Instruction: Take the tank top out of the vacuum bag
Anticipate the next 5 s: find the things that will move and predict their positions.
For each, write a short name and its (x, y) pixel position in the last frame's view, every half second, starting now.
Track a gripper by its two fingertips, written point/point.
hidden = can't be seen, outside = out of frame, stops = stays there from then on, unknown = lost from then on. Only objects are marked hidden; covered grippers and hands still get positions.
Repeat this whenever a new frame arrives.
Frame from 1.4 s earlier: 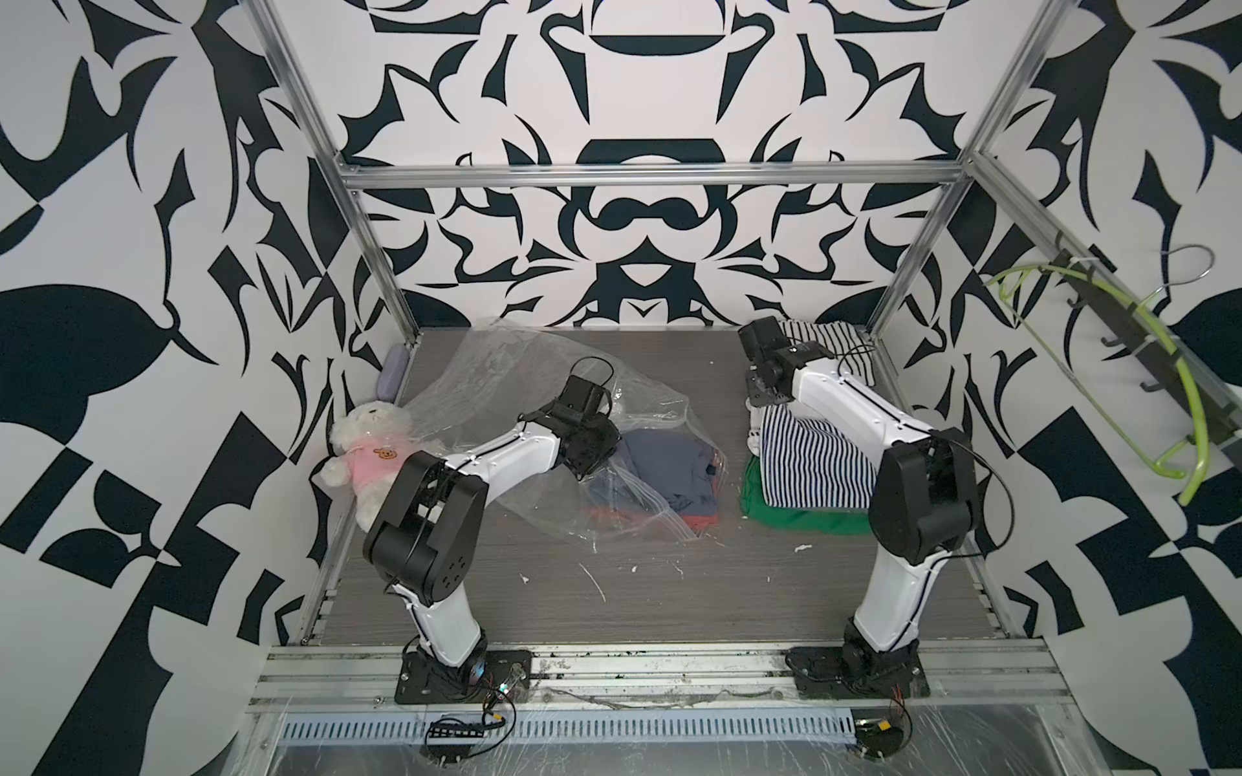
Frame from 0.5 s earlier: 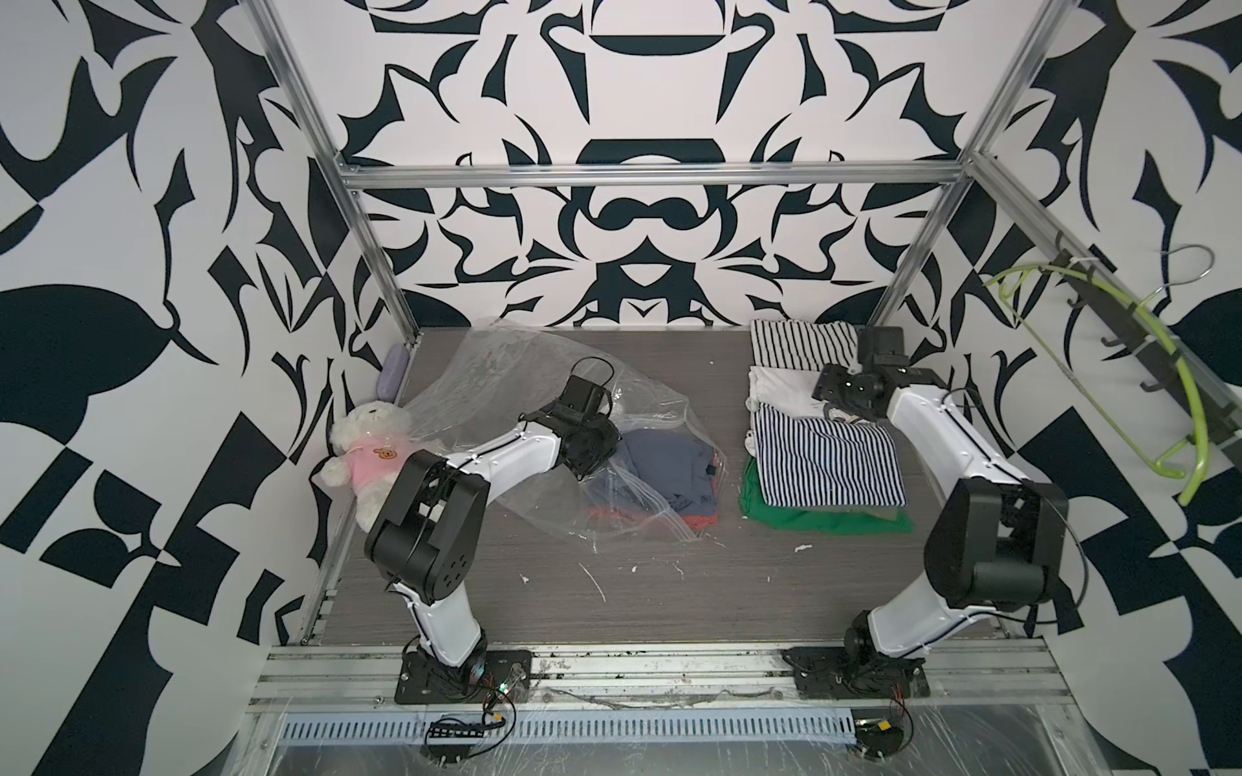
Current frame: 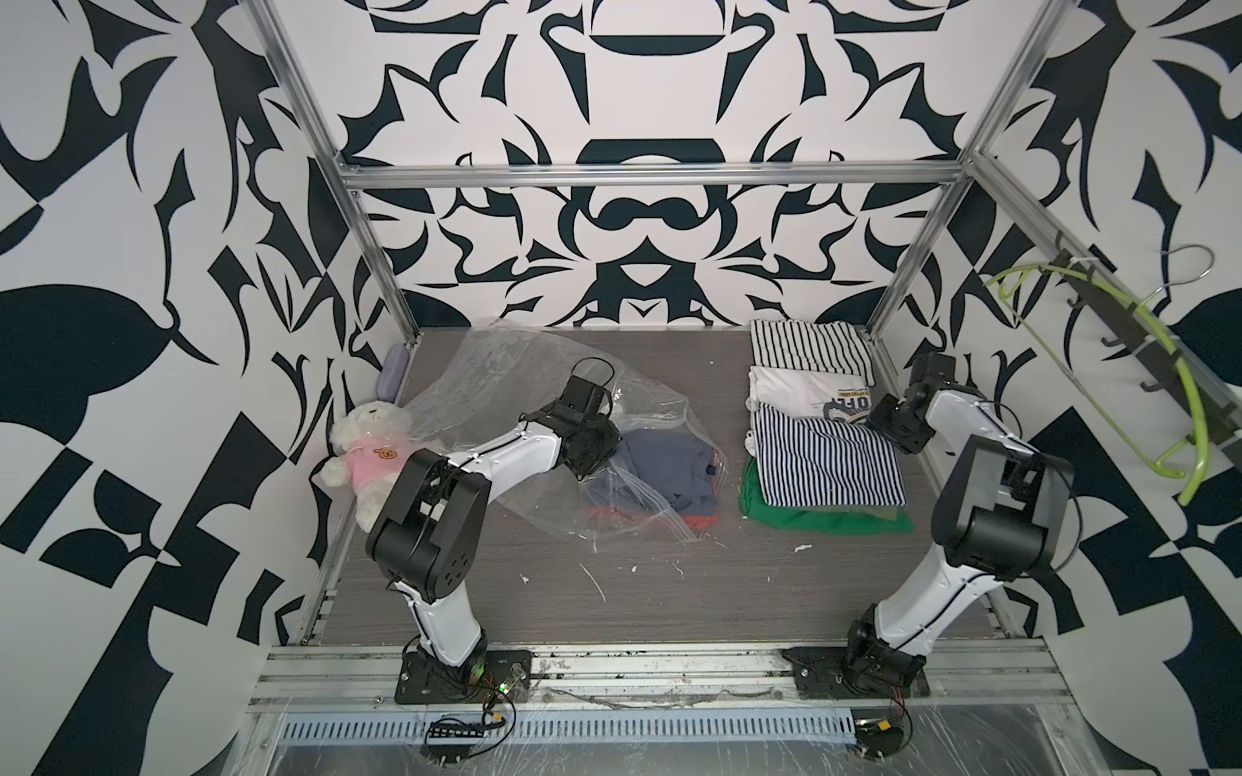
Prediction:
robot's right gripper: (870, 425)/(890, 439) (898, 414)/(900, 416) (866, 401)/(899, 420) (727, 428)/(753, 439) (689, 470)/(713, 486) (687, 470)/(697, 478) (665, 453)/(681, 469) (671, 461)/(702, 484) (667, 464)/(692, 484) (654, 444)/(672, 463) (669, 453)/(688, 468)

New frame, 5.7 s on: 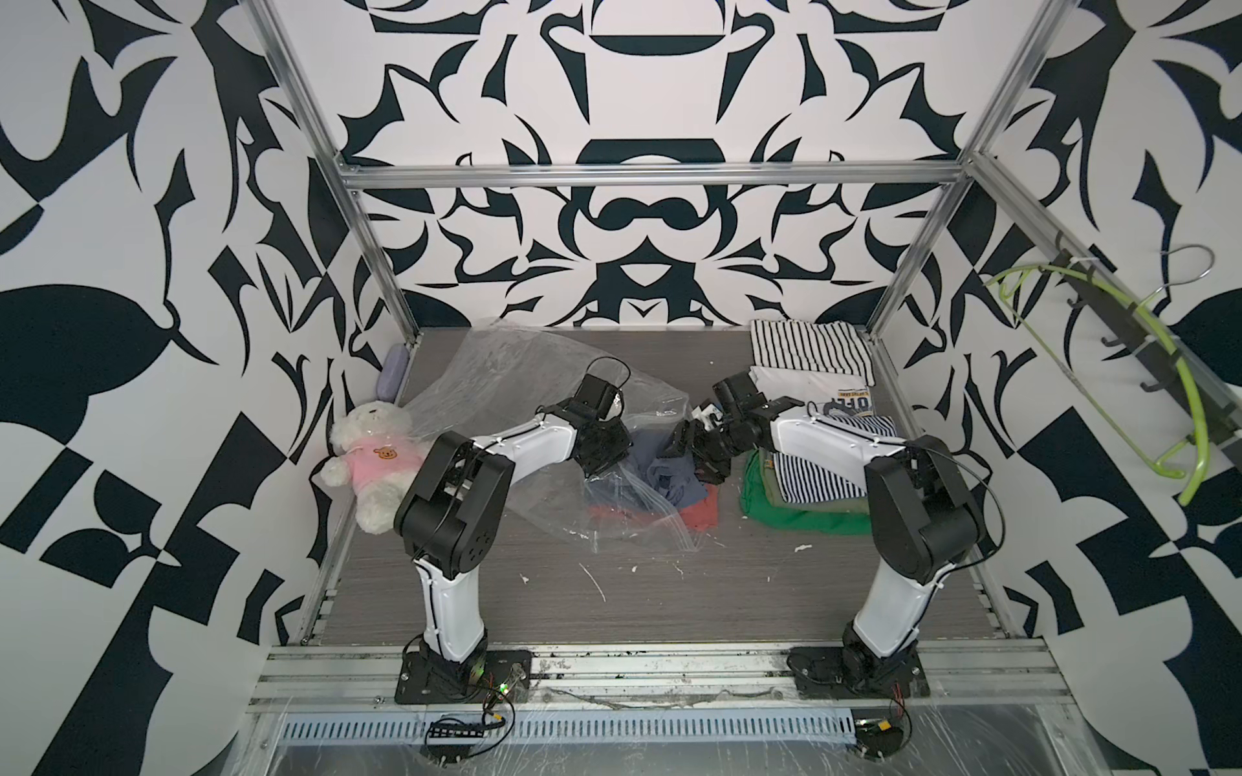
slate blue tank top: (648, 469) (650, 469) (666, 459) (683, 449) (726, 436) (762, 420) (791, 418) (810, 429) (817, 436) (825, 442) (828, 446)
robot's right gripper: (657, 456)/(682, 476) (670, 468)/(670, 469) (677, 452)/(681, 453) (694, 437)/(697, 438) (761, 417)/(764, 418) (784, 404)/(788, 405) (806, 400)/(810, 401) (831, 420)/(835, 422) (844, 426)/(893, 436) (840, 421)/(861, 429) (818, 449)/(855, 474)

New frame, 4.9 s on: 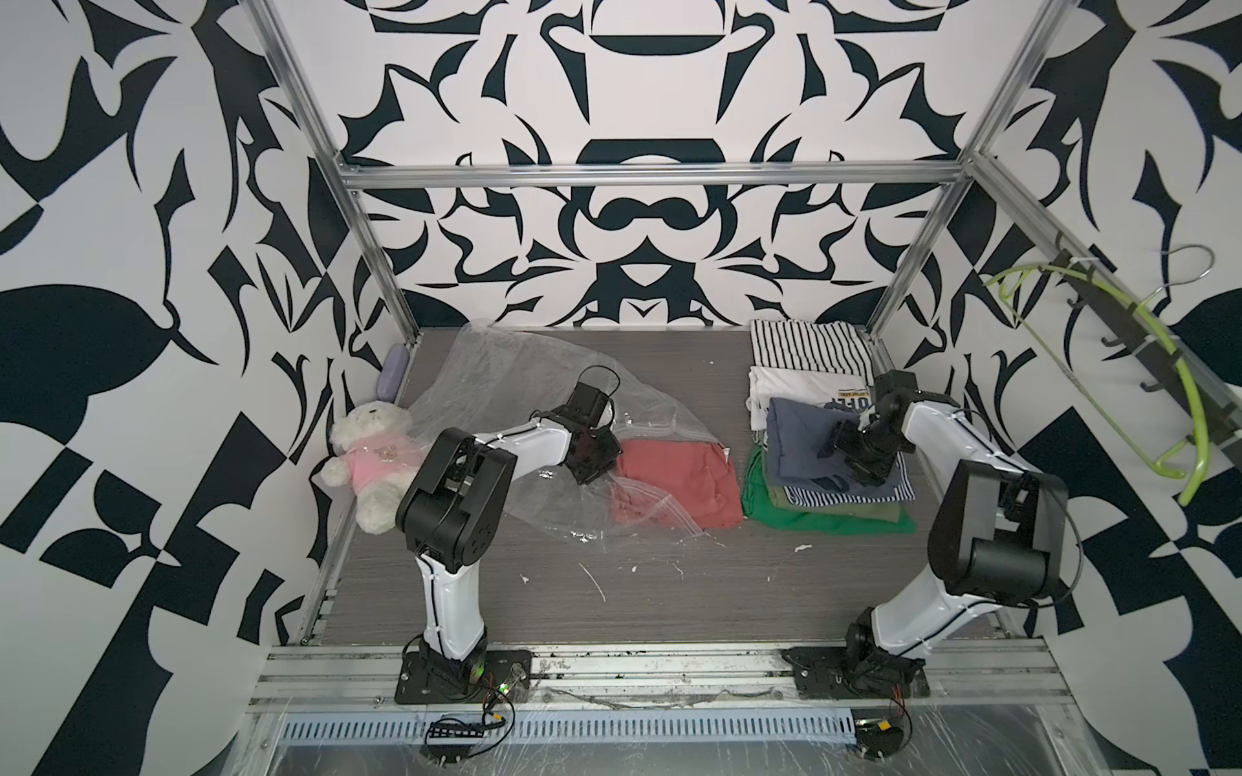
robot's right gripper: (821, 457)/(851, 477) (822, 430)/(869, 453) (818, 442)/(867, 459) (718, 441)/(757, 447) (685, 476)/(720, 479) (657, 468)/(691, 458) (681, 458)/(721, 444) (676, 469)/(686, 467) (662, 461)/(664, 461) (660, 463)/(700, 463) (683, 477)/(726, 472)

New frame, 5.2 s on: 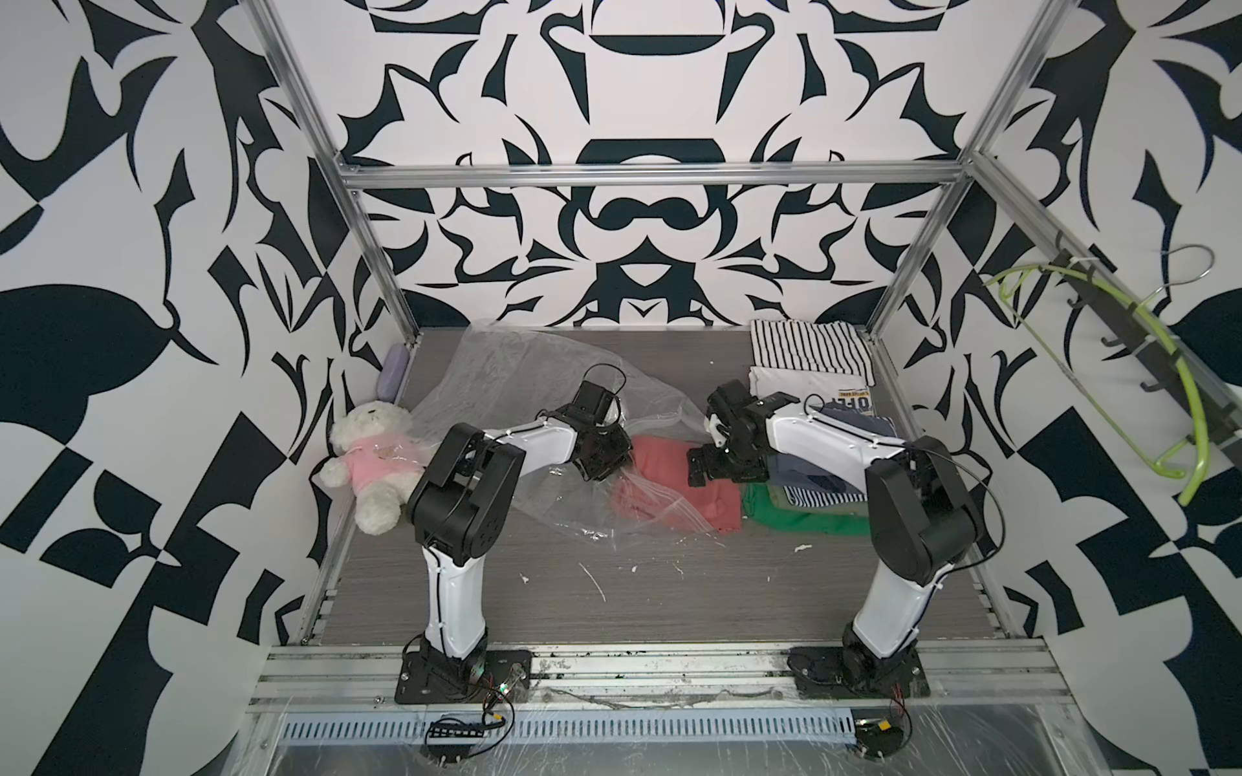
red folded garment: (675, 483) (673, 483) (671, 483) (671, 483) (674, 477) (687, 464) (717, 440) (753, 425) (784, 423) (806, 422) (813, 424)
robot's right gripper: (690, 484)/(735, 481) (682, 490)/(718, 495) (685, 485)/(726, 492) (700, 497)/(734, 504) (710, 488)/(714, 489) (715, 468)/(719, 468) (741, 430)/(746, 430) (792, 400)/(797, 401) (826, 411)/(831, 412) (851, 421)/(856, 421) (847, 403)/(899, 409)

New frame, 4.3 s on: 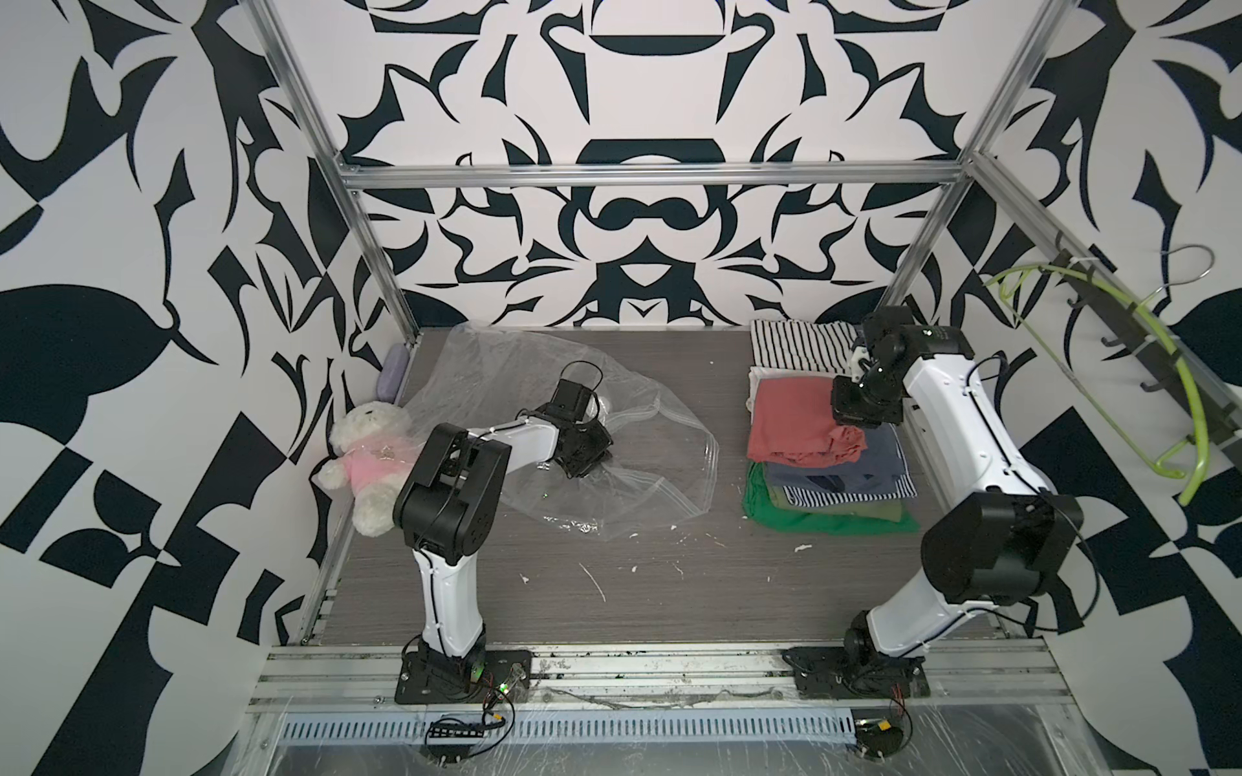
clear plastic vacuum bag: (551, 429) (551, 428) (551, 427) (554, 422) (567, 399) (567, 388) stops
robot's left gripper: (609, 458)/(609, 458) (609, 458)/(609, 458) (607, 458)/(608, 458) (606, 455)/(606, 455) (628, 396)/(629, 396) (611, 386)/(648, 369) (567, 392)/(611, 381) (473, 454)/(523, 448) (453, 453)/(501, 445) (468, 444)/(513, 439) (469, 444)/(514, 439)
robot's right gripper: (840, 422)/(845, 423) (838, 423)/(887, 427) (847, 412)/(866, 416) (823, 435)/(868, 453) (835, 393)/(883, 415) (830, 400)/(877, 418) (798, 403)/(845, 406) (778, 439)/(826, 437) (778, 445)/(826, 443) (778, 431)/(824, 430) (778, 431)/(824, 430)

